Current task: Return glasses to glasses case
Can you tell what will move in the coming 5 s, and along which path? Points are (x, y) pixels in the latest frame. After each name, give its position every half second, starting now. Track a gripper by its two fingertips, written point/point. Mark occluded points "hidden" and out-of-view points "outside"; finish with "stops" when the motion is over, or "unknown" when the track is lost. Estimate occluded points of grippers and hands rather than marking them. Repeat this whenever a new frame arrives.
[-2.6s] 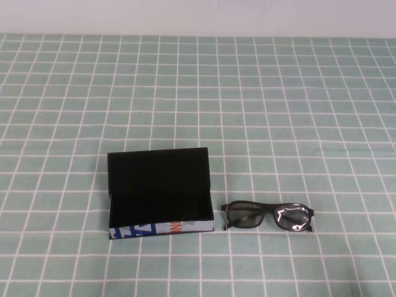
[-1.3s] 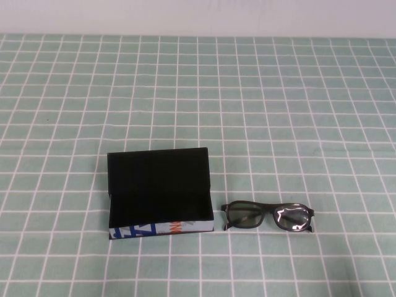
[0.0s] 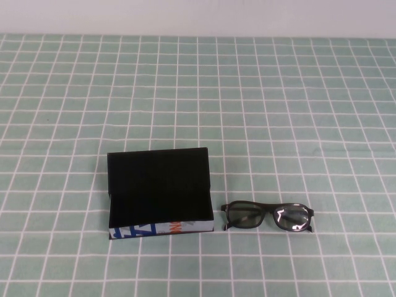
black-framed glasses: (268, 216) (268, 216) (268, 216) (268, 216) (268, 216) (268, 217) (268, 217) (266, 204) (245, 157) (189, 151) (161, 185)
robot's right gripper: outside outside outside (305, 155)/(305, 155) (272, 200)/(274, 185) (265, 210)/(268, 193) (263, 211)/(264, 206) (260, 202)/(260, 201) (251, 145)/(251, 144) (190, 143)/(190, 142) (157, 193)/(157, 192)

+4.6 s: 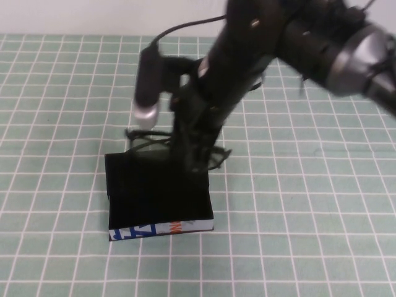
black-framed glasses: (178, 150) (161, 189) (161, 204) stops
robot's left gripper: outside outside outside outside outside outside outside (100, 223)/(100, 223) (116, 234)/(116, 234) (139, 248)/(139, 248) (142, 232)/(142, 232)
robot's right gripper: (176, 148)/(176, 147) (158, 196)/(158, 195) (160, 199)/(160, 198) (160, 202)/(160, 195) (163, 156)/(163, 150) (188, 100)/(188, 99) (239, 65)/(240, 65) (201, 90)/(201, 90) (188, 84)/(188, 84) (187, 96)/(187, 96) (179, 125)/(179, 125)

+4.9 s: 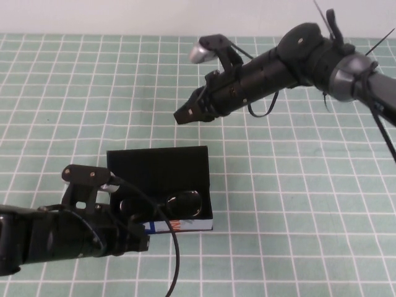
black glasses case: (160, 191) (160, 192) (160, 199) (159, 205) (158, 211) stops
robot's left gripper: (141, 232)/(141, 232) (142, 234)/(142, 234) (141, 234)/(141, 234) (140, 234)/(140, 234) (141, 235)/(141, 235) (141, 235)/(141, 235) (149, 235)/(149, 235) (181, 235)/(181, 235) (112, 261)/(112, 261) (21, 155)/(21, 155) outside
robot's right gripper: (178, 118)/(178, 118) (178, 147)/(178, 147) (172, 154)/(173, 154) (152, 174)/(152, 174) (153, 183)/(153, 183) (158, 193)/(159, 193) (159, 182)/(159, 182) (142, 89)/(142, 89) (155, 103)/(155, 103) (317, 90)/(317, 90) outside

